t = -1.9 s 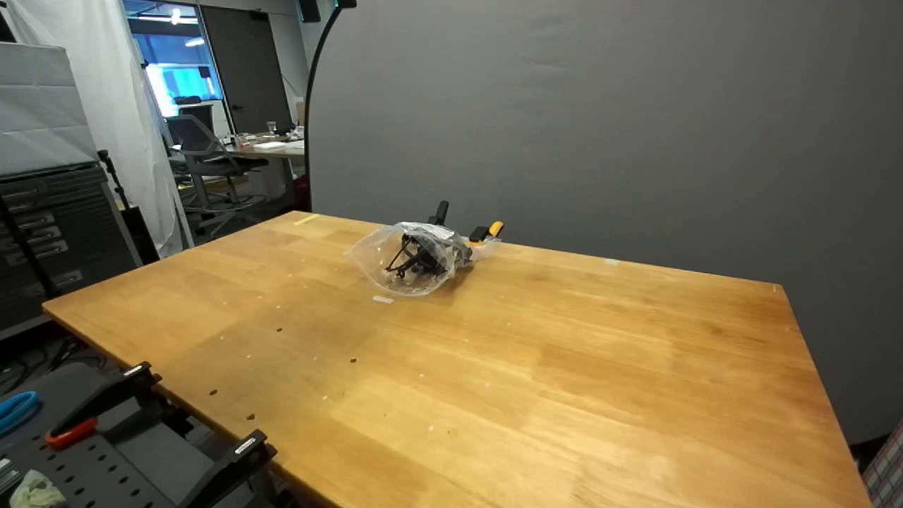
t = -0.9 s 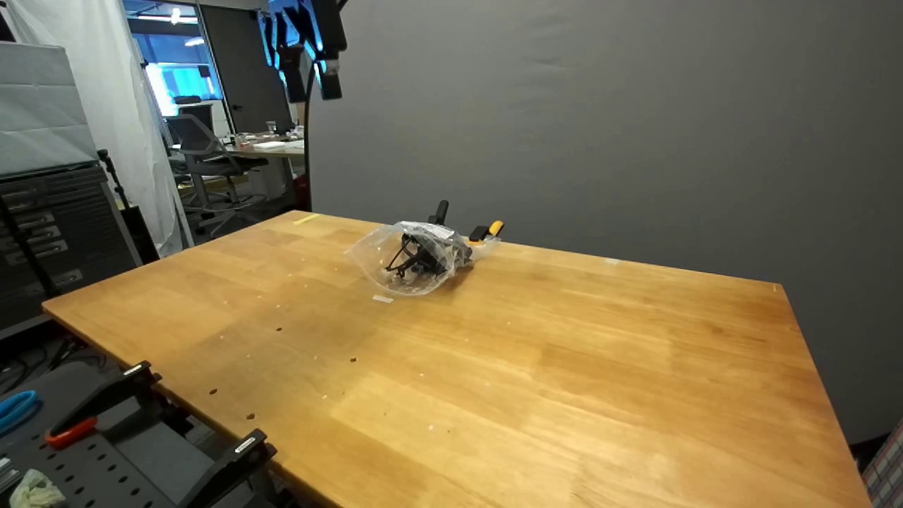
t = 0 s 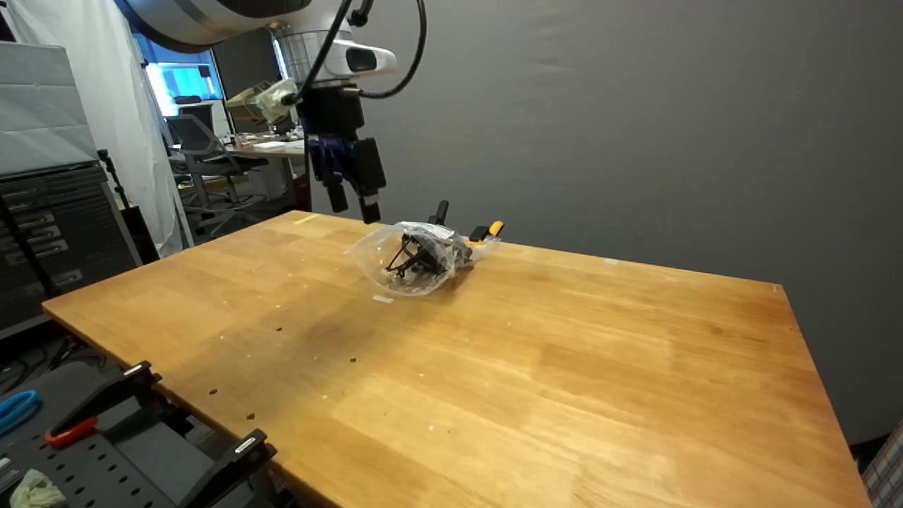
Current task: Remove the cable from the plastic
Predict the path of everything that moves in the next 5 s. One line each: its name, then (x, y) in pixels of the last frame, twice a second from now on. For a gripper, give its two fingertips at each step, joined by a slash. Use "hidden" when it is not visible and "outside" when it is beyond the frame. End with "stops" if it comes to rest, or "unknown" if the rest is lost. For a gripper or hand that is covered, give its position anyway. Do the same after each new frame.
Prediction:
black cable harness: (427, 255) (427, 255) (427, 255) (428, 255) (428, 256) (429, 257) (430, 257) (430, 257) (430, 258) (425, 259) (403, 263)
gripper: (373, 222)/(343, 212) (392, 255)/(360, 243) (403, 274)/(374, 258) (424, 273)/(400, 254) (418, 270)/(399, 247) (417, 271)/(400, 248) (423, 271)/(407, 248) (424, 265)/(418, 255) (427, 263)/(425, 260) (422, 265)/(420, 262) (392, 279)/(389, 276)

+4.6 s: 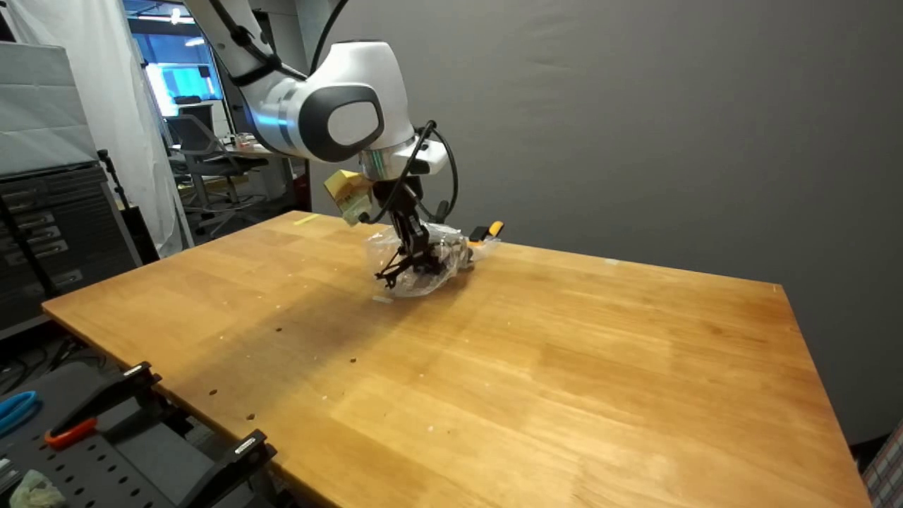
black cable harness: (423, 260) (398, 264) (378, 256) (362, 246) (356, 237) (324, 205) (274, 182) (222, 160) (236, 159) (254, 161) (274, 164)
gripper: (418, 266)/(416, 263) (386, 280)/(383, 278) (352, 277)/(350, 275) (330, 254)/(328, 253) (322, 230)/(321, 232) (280, 179)/(279, 179) (213, 119)/(209, 118) (170, 81)/(166, 77) (130, 41)/(127, 36) (190, 56)/(187, 52) (249, 72)/(246, 71)

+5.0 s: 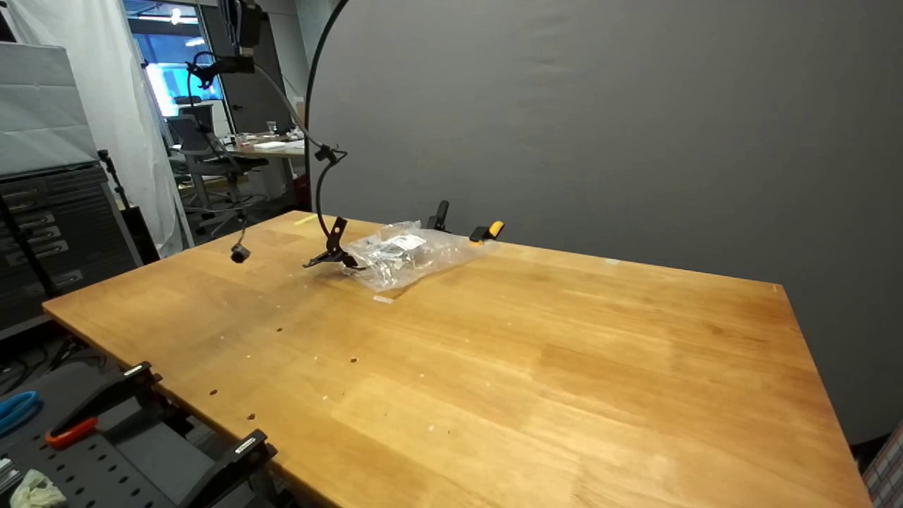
black cable harness: (274, 164) (313, 184) (358, 252) (394, 272) (382, 290) (370, 308) (363, 319) stops
gripper: (249, 72)/(246, 71) (299, 90)/(298, 91) (363, 185)/(361, 185) (415, 236)/(410, 233) (424, 211)/(409, 204) (386, 157)/(381, 138) (389, 192)/(392, 166) (359, 228)/(369, 204) (340, 251)/(355, 228) (333, 271)/(350, 249) (354, 279)/(363, 266)

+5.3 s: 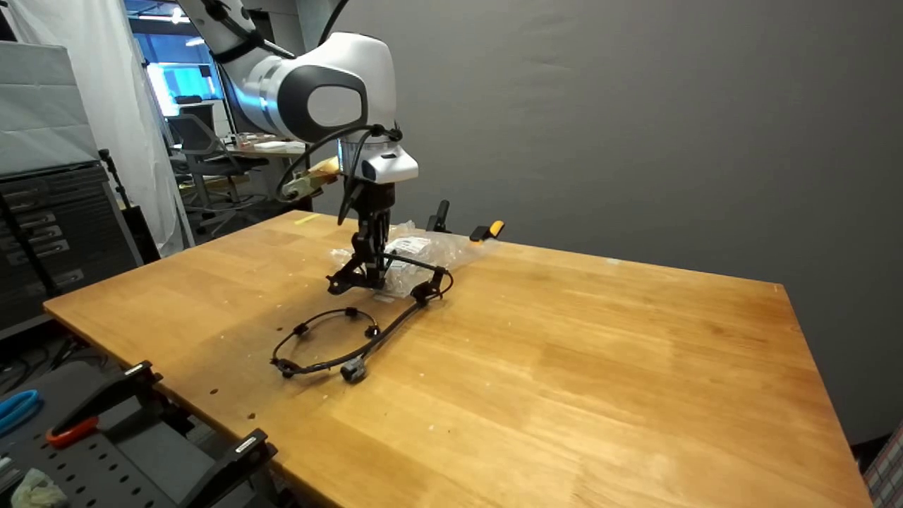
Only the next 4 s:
black cable harness: (364, 316) (356, 298) (348, 280) (338, 263) (309, 262) (289, 260) (288, 260) (289, 279) (301, 294)
gripper: (373, 279)/(377, 271) (372, 263)/(372, 262) (312, 247)/(312, 246) (300, 218)/(301, 217) (271, 209)/(271, 208) (267, 198)/(267, 197) (251, 195)/(251, 194) (275, 243)/(275, 242) (340, 242)/(334, 233)

